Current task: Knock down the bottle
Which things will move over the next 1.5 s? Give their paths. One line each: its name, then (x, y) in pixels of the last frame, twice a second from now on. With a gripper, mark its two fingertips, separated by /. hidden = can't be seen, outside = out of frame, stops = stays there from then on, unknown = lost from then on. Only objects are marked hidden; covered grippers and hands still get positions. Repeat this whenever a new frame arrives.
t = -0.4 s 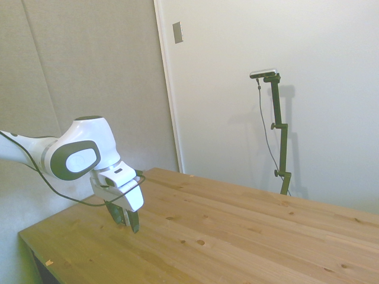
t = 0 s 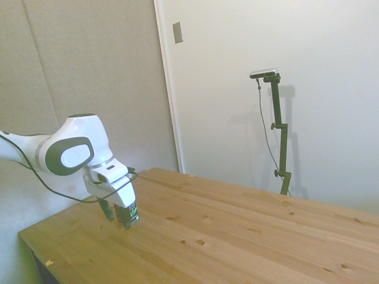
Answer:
gripper: (126, 224)/(111, 217) (108, 202)/(98, 196) (112, 193)/(107, 191) (121, 181)/(121, 181)

